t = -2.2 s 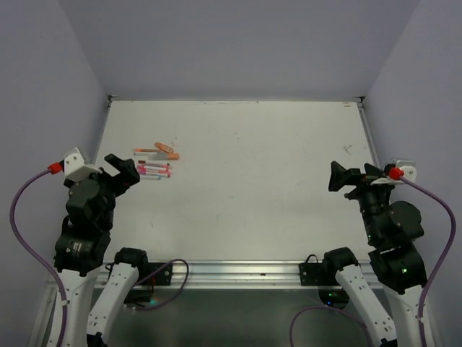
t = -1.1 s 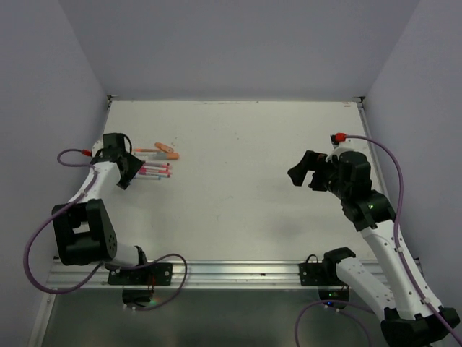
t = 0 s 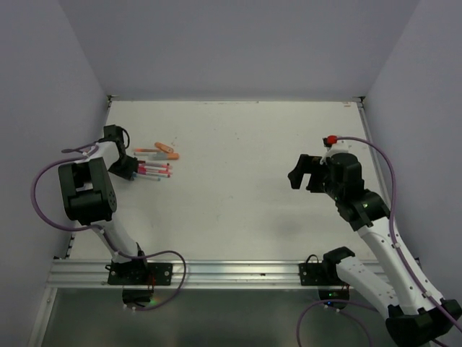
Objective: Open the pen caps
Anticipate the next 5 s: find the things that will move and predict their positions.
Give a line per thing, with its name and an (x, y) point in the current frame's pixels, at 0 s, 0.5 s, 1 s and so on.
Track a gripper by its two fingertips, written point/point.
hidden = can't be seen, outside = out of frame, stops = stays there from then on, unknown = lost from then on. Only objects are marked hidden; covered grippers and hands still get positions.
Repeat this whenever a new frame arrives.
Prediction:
white pen with blue end: (148, 177) (146, 180) (152, 169) (194, 159) (223, 154) (232, 151) (237, 152) (241, 156) (246, 178) (251, 185) (257, 168)
blue pen cap: (135, 175) hidden hidden (199, 140) (218, 137) (229, 135) (234, 137) (239, 142) (229, 129) (224, 129) (236, 156)
robot's left gripper: (132, 179)/(135, 173) (133, 176)/(133, 176) (135, 167)/(135, 167) (189, 142)/(189, 142) (221, 138)/(221, 138) (231, 138)/(231, 138) (233, 137)/(233, 137) (238, 141)/(238, 141) (219, 114)/(219, 114) (221, 126)/(221, 126) (237, 157)/(237, 157)
robot's right gripper: (290, 174)/(315, 175) (291, 174)/(317, 174) (273, 183)/(295, 178) (247, 179)/(263, 171) (226, 168)/(243, 161) (225, 157)/(230, 154) (227, 159)/(230, 157) (232, 165)/(234, 163) (235, 202)/(237, 201) (251, 175)/(254, 175) (256, 164)/(259, 164)

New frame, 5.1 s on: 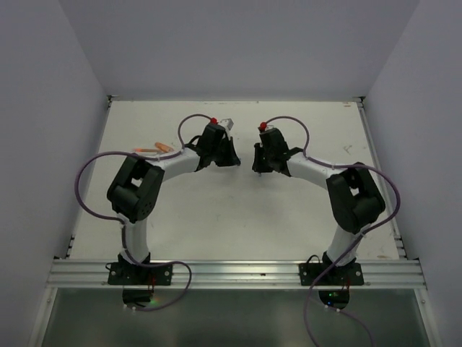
white pen with blue end: (258, 163) (252, 166) (249, 169) (248, 171) (248, 171) (248, 171) (248, 171) (248, 171) (248, 171) hidden hidden
white pen with magenta end: hidden hidden hidden (157, 174) (157, 174) (157, 174) (157, 174) (153, 183) (169, 183) (197, 172) (218, 164)
magenta pen cap: hidden hidden hidden hidden hidden hidden hidden hidden (168, 166) (191, 155) (214, 146)
robot's left gripper: (239, 162)/(239, 162) (244, 167)/(244, 167) (241, 166)/(244, 165) (205, 142)/(222, 135) (143, 170)/(155, 158) (141, 180)/(147, 173) (142, 178)/(147, 172) (143, 178)/(145, 175) (154, 185)/(154, 185) (202, 156)/(202, 156) (217, 153)/(217, 153)
robot's right gripper: (254, 167)/(257, 167) (248, 171)/(251, 171) (245, 171)/(252, 170) (248, 152)/(268, 150) (257, 163)/(280, 159) (260, 167)/(282, 162) (260, 168)/(283, 163) (261, 168)/(283, 162) (244, 176)/(264, 167) (219, 183)/(236, 174) (213, 174)/(223, 169)

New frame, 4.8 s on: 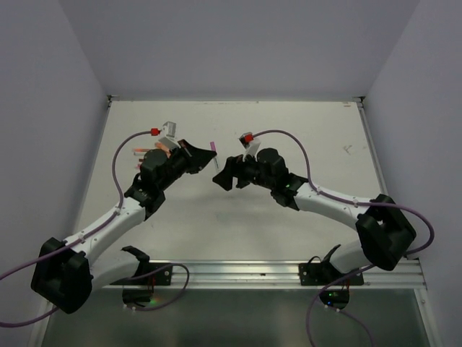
white pen with magenta end: (217, 163) (220, 164) (223, 167) (225, 169) (227, 170) (228, 171) (230, 171) (236, 194) (251, 187) (263, 177) (260, 175)
magenta pen cap: (213, 146) (215, 147) (217, 150) (219, 152) hidden hidden (227, 157) (208, 111) (210, 108) (224, 146) (233, 165)
robot's left gripper: (215, 152)/(215, 152) (217, 154)/(219, 153) (216, 150)/(225, 151) (225, 153)/(228, 154) (224, 152)/(229, 152) (227, 153)/(229, 153) (229, 151)/(230, 151) (213, 109)/(215, 109) (207, 85)/(209, 85) (225, 153)/(227, 153) (234, 162)/(237, 162)
robot's right gripper: (213, 178)/(228, 172) (214, 171)/(216, 170) (218, 174)/(220, 173) (218, 177)/(220, 175) (221, 181)/(223, 179) (221, 181)/(223, 179) (223, 182)/(225, 180) (231, 198)/(232, 196) (243, 197)/(246, 196) (262, 182)/(265, 182) (256, 181)/(259, 182)

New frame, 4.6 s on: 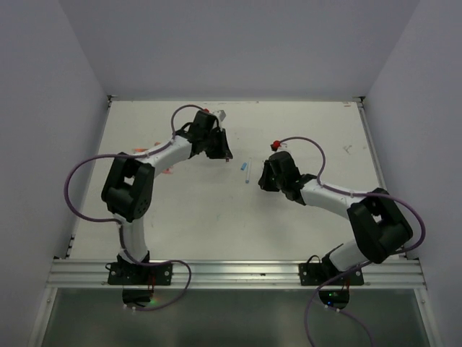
white pen with magenta end: (266, 176) (258, 174) (257, 175) stops
magenta pen cap: (227, 158) (235, 167) stops
robot's left gripper: (230, 157)/(231, 157) (235, 164)/(238, 163) (238, 163)/(242, 162) (222, 147)/(237, 144) (160, 161)/(180, 149) (140, 175)/(150, 165) (141, 177)/(147, 169) (141, 176)/(147, 168) (142, 173)/(147, 165) (143, 174)/(148, 167) (142, 173)/(145, 169)
robot's right gripper: (260, 182)/(263, 182) (255, 180)/(258, 180) (252, 178)/(258, 179) (251, 174)/(262, 175) (261, 156)/(285, 157) (270, 161)/(295, 161) stops

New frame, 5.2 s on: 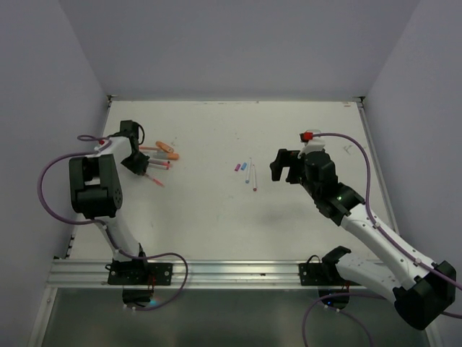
slim neon pink highlighter: (152, 179) (153, 191) (197, 170) (214, 157) (218, 156) (220, 159) (221, 163) (224, 165) (233, 190) (249, 185) (264, 174)
translucent pink cap: hidden hidden (191, 150) (208, 137) (212, 136) (211, 139) (211, 141) (215, 144) hidden hidden (223, 154)
robot's left gripper: (142, 174)/(143, 173) (146, 185)/(147, 184) (190, 158)/(191, 158) (213, 146)/(213, 145) (215, 146)/(216, 146) (212, 139)/(220, 141) (216, 140)/(218, 140) (217, 141)/(217, 141) (195, 112)/(195, 112) (198, 95)/(198, 95) (225, 146)/(226, 146)
robot's right gripper: (272, 164)/(297, 163) (259, 169)/(281, 164) (230, 179)/(247, 172) (211, 167)/(225, 160) (213, 163)/(214, 162) (214, 165)/(215, 164) (214, 168)/(216, 167) (218, 171)/(219, 170) (228, 195)/(229, 194) (244, 193)/(246, 192) (266, 173)/(268, 173)

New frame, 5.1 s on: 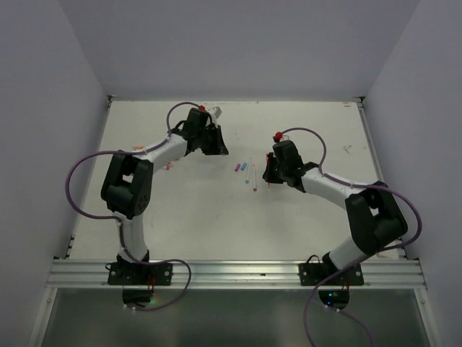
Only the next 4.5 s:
slim neon pink highlighter: (268, 171) (263, 176) stops
translucent pink cap: (223, 154) hidden (235, 166) stops
white pen with pink cap: (154, 166) hidden hidden (154, 166) (154, 166) (154, 166) (154, 166) (154, 166) (158, 168) (164, 172)
robot's left gripper: (227, 153)/(228, 153) (232, 164)/(235, 164) (232, 163)/(238, 163) (212, 146)/(230, 143) (148, 158)/(166, 144) (135, 173)/(145, 160) (138, 170)/(145, 160) (138, 169)/(144, 161) (141, 169)/(141, 169) (154, 169)/(154, 169)
robot's right gripper: (265, 176)/(266, 176) (260, 180)/(262, 181) (257, 180)/(262, 180) (255, 171)/(268, 172) (265, 152)/(289, 152) (270, 158)/(295, 158) (271, 159)/(295, 158) (271, 160)/(295, 159) (269, 161)/(294, 159) (252, 169)/(272, 163)

